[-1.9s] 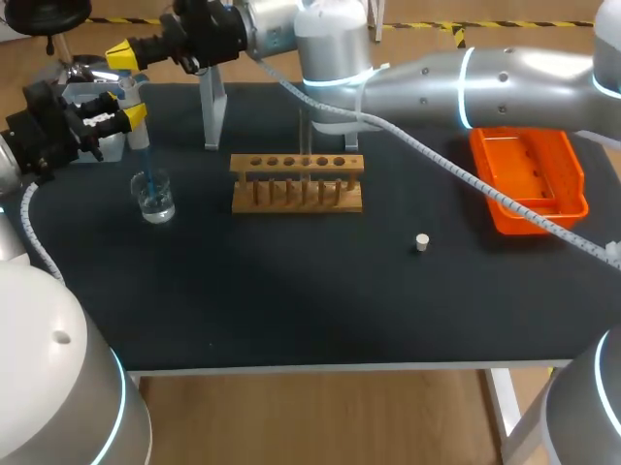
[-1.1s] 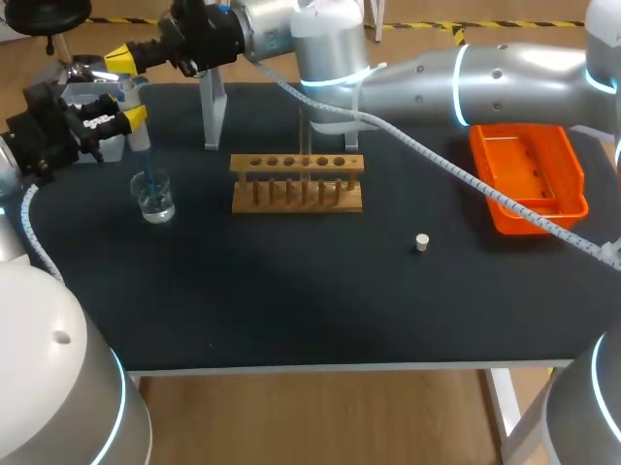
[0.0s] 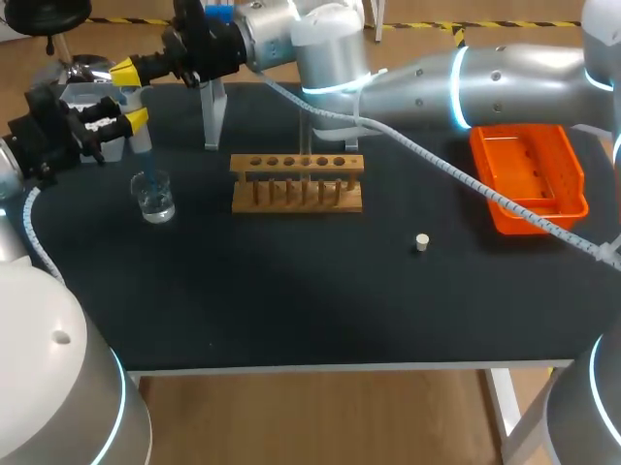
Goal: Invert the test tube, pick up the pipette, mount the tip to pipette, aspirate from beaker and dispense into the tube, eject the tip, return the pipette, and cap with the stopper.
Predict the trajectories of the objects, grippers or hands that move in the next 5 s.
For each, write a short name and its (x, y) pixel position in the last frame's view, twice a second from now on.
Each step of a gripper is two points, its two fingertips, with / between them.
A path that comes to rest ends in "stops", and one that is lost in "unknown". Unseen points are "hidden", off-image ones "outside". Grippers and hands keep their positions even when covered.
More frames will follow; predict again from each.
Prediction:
robot's right gripper: (108, 79)/(107, 79) (103, 61)/(100, 56) (167, 63)/(153, 32) (261, 92)/(248, 57) (323, 116)/(315, 82) (347, 131)/(342, 98) (337, 140)/(331, 107) (325, 145)/(318, 113) (307, 147)/(303, 114) (299, 156)/(297, 122) (296, 156)/(293, 122)

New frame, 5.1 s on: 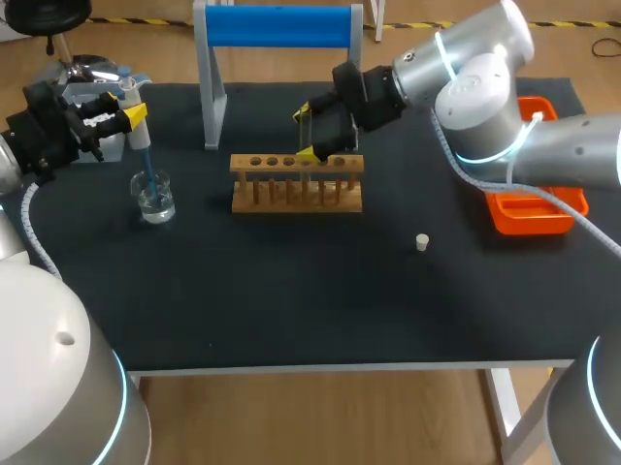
white pipette with blue tip: (138, 130) (138, 130) (138, 130) (147, 104) (157, 77) (175, 50) (228, 20) (269, 4) (292, 3) (306, 6) (314, 10)
robot's left gripper: (136, 96)/(144, 104) (136, 96)/(144, 104) (136, 96)/(144, 104) (135, 86)/(143, 95) (138, 64)/(146, 74) (178, 8)/(185, 20) outside outside outside outside outside

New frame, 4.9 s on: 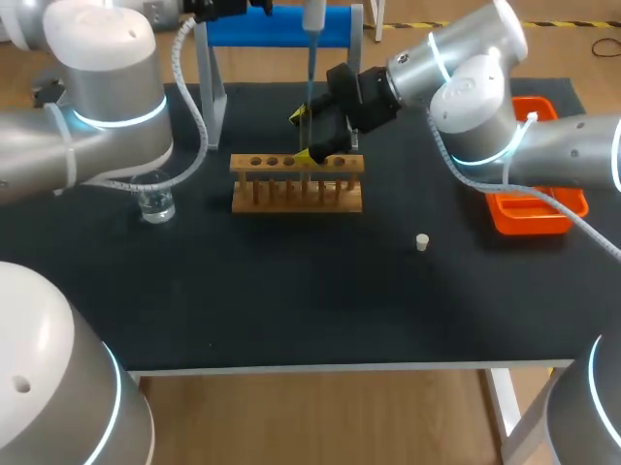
white pipette with blue tip: (314, 9) (311, 16) (312, 18) (313, 19) (311, 18) (305, 12) (304, 9) (308, 13) (304, 17) (306, 16) (310, 20)

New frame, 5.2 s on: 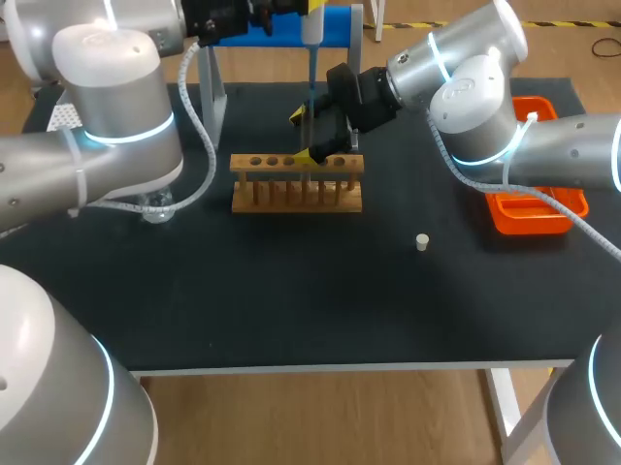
white pipette with blue tip: (312, 22) (304, 25) (305, 29) (306, 34) (307, 38) (306, 41) (306, 44) stops
robot's left gripper: outside outside outside outside/(321, 2) outside/(321, 6) (314, 2)/(320, 10) (313, 5)/(319, 13) (313, 9)/(319, 17) stops
robot's right gripper: (292, 160)/(289, 126) (292, 160)/(289, 126) (292, 160)/(289, 126) (292, 160)/(289, 126) (292, 160)/(289, 126) (292, 160)/(289, 126) (292, 160)/(289, 126) (292, 160)/(289, 126) (292, 160)/(289, 126) (292, 160)/(289, 126) (311, 158)/(307, 121)

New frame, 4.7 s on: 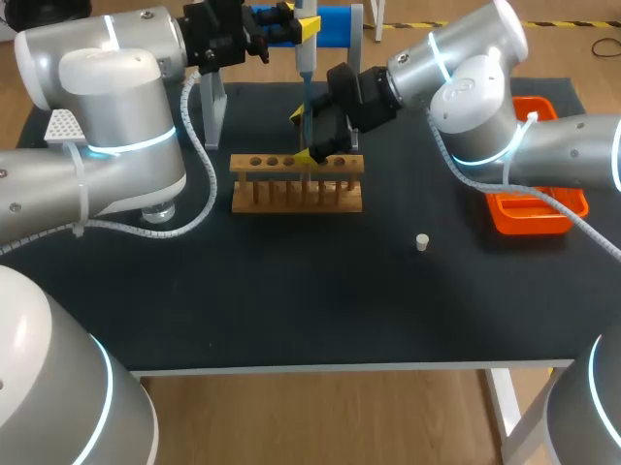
robot's right gripper: (292, 159)/(289, 125) (332, 155)/(330, 117) (372, 110)/(374, 63) (383, 33)/outside outside outside outside outside outside outside outside

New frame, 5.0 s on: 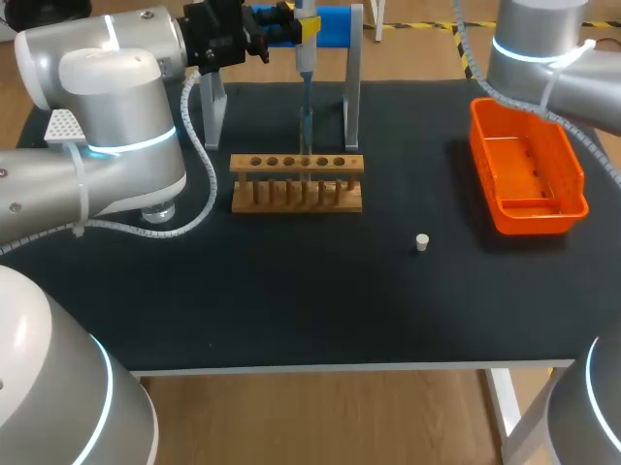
robot's right gripper: outside outside outside outside outside outside outside (372, 88)/(368, 55) (370, 93)/(367, 59) (360, 119)/(354, 79) (335, 134)/(327, 97)

